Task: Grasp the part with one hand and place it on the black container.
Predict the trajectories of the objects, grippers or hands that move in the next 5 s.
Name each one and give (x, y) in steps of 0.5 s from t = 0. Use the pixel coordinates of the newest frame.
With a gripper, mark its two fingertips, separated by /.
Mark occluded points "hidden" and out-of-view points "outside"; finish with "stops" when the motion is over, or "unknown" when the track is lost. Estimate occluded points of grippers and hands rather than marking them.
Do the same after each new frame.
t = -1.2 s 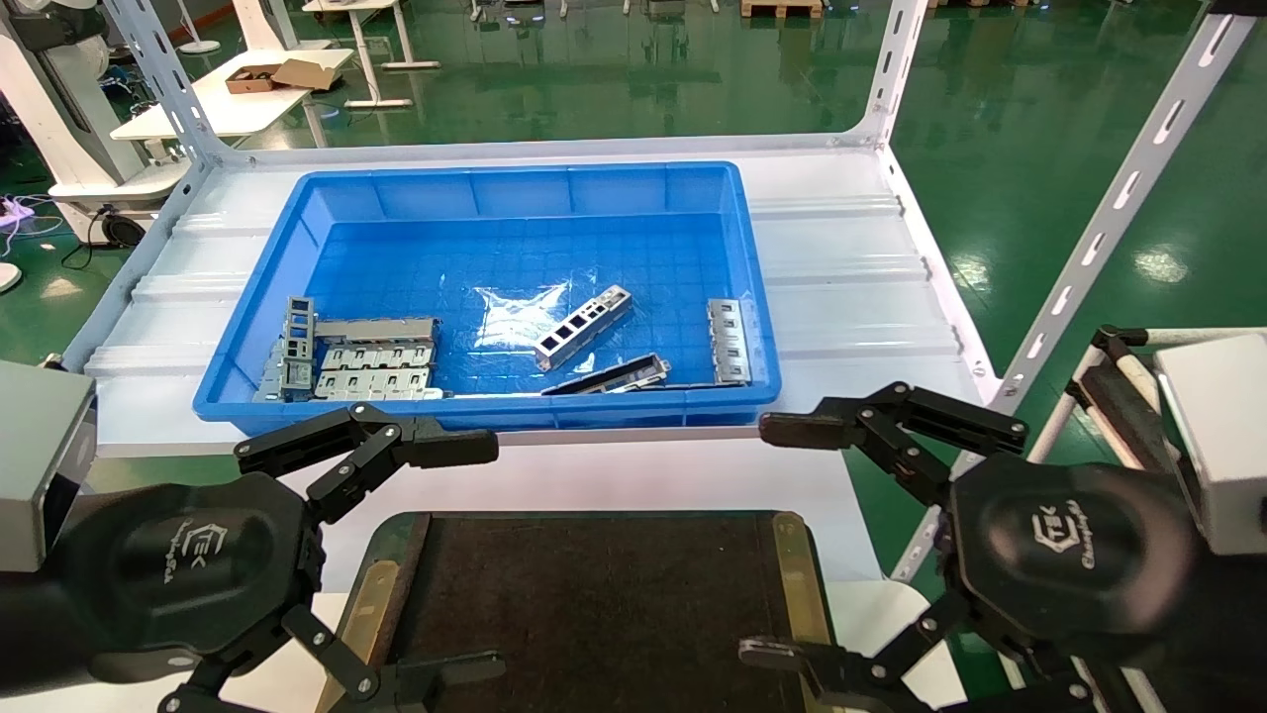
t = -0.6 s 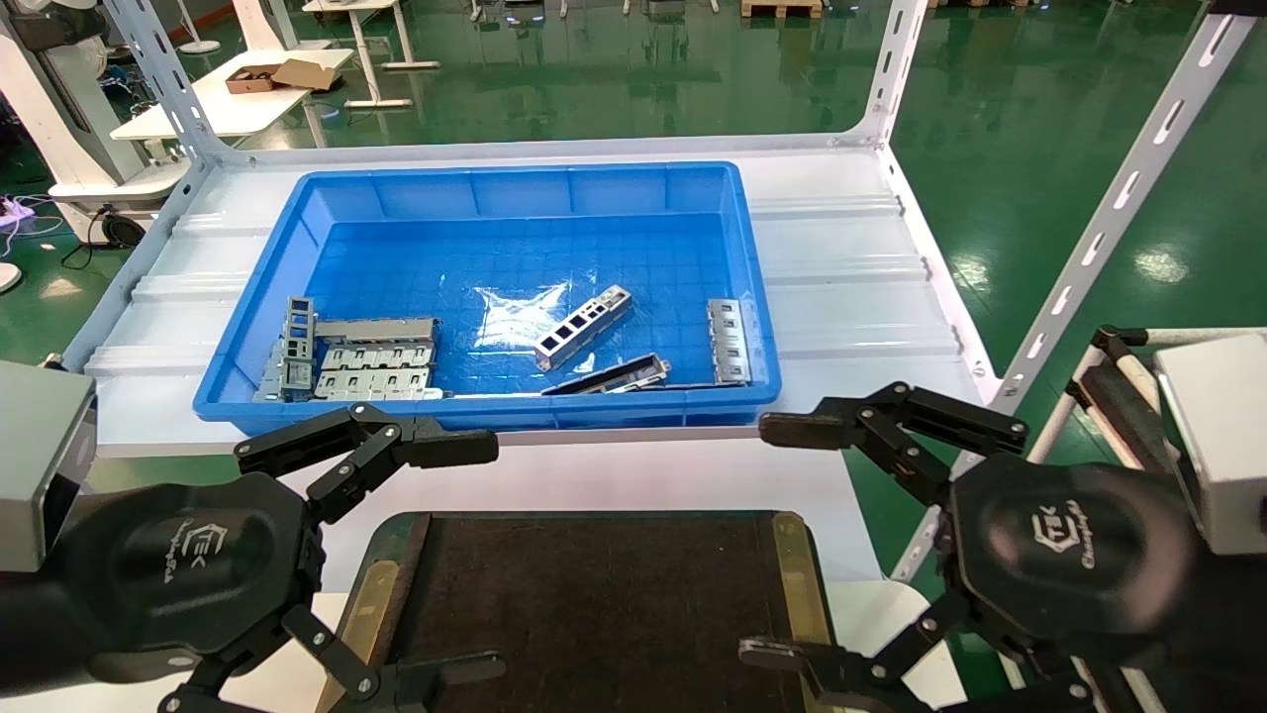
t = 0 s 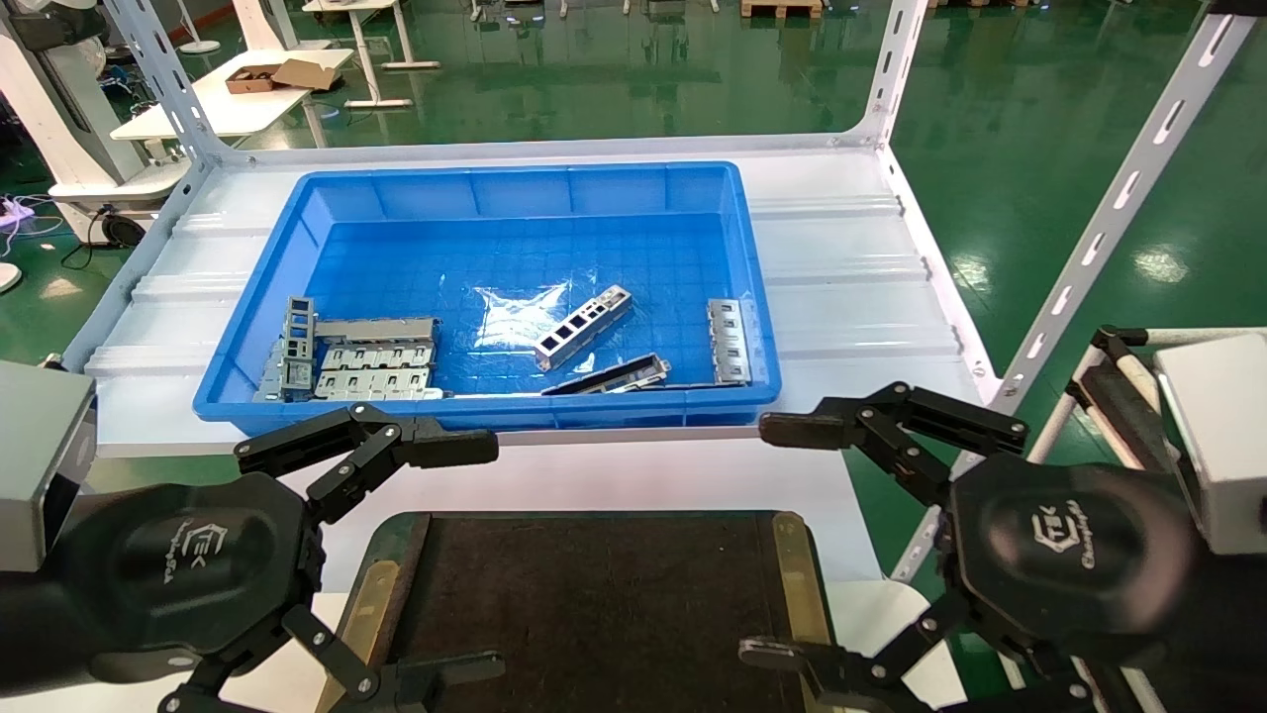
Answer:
silver slotted metal part: (584, 327) (584, 327) (584, 327) (584, 327) (584, 327) (584, 327) (584, 327) (585, 317) (590, 267) (622, 344) (641, 485)
robot's left gripper: (483, 631)/(480, 460) (512, 533)/(492, 400) (575, 379)/(533, 301) (599, 318)/(548, 271) (596, 330)/(544, 293) (592, 341)/(541, 308) (587, 340)/(547, 315) (578, 330)/(558, 319) (586, 273)/(575, 267) (597, 267)/(588, 257) (610, 506)/(605, 489)
robot's right gripper: (825, 632)/(826, 458) (825, 632)/(826, 458) (825, 632)/(826, 458) (825, 632)/(826, 458) (825, 632)/(826, 458) (822, 628)/(824, 461) (808, 605)/(811, 474) (792, 563)/(795, 505) (790, 540)/(790, 526) stops

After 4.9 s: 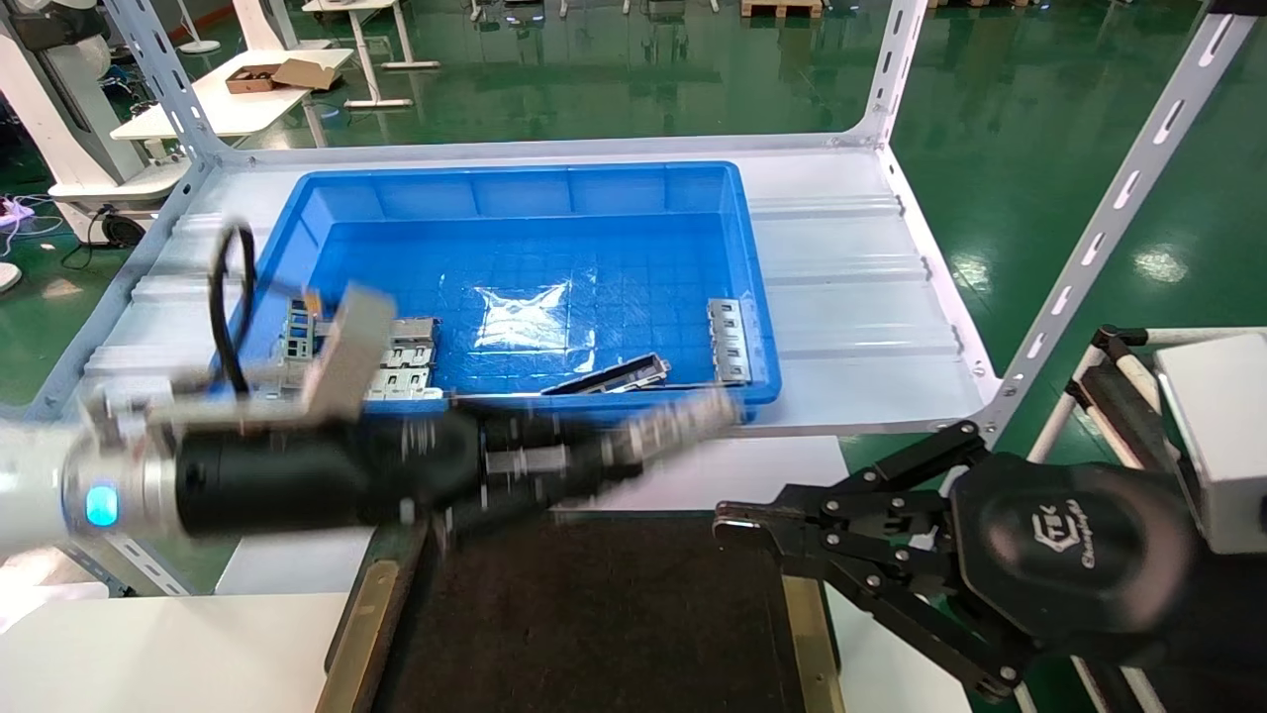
silver slotted metal part: (645, 440) (614, 616) (548, 584) (571, 588) (585, 592) (589, 595) (593, 599) stops
robot's left gripper: (610, 453)/(604, 437) (591, 623)/(583, 608) (548, 598)/(537, 591) (560, 600)/(548, 597) (586, 593)/(574, 592) (592, 595)/(580, 596) (595, 601)/(583, 602) (612, 584)/(590, 586) (642, 584)/(598, 574) (639, 649)/(585, 609) (599, 698)/(558, 615)
robot's right gripper: (790, 537)/(790, 529) (790, 537)/(790, 529) (790, 537)/(790, 529) (790, 537)/(790, 529) (790, 537)/(790, 529) (790, 537)/(790, 529) (790, 537)/(790, 528) (791, 553)/(792, 514) (802, 592)/(805, 483) (819, 623)/(821, 463) (825, 632)/(826, 459)

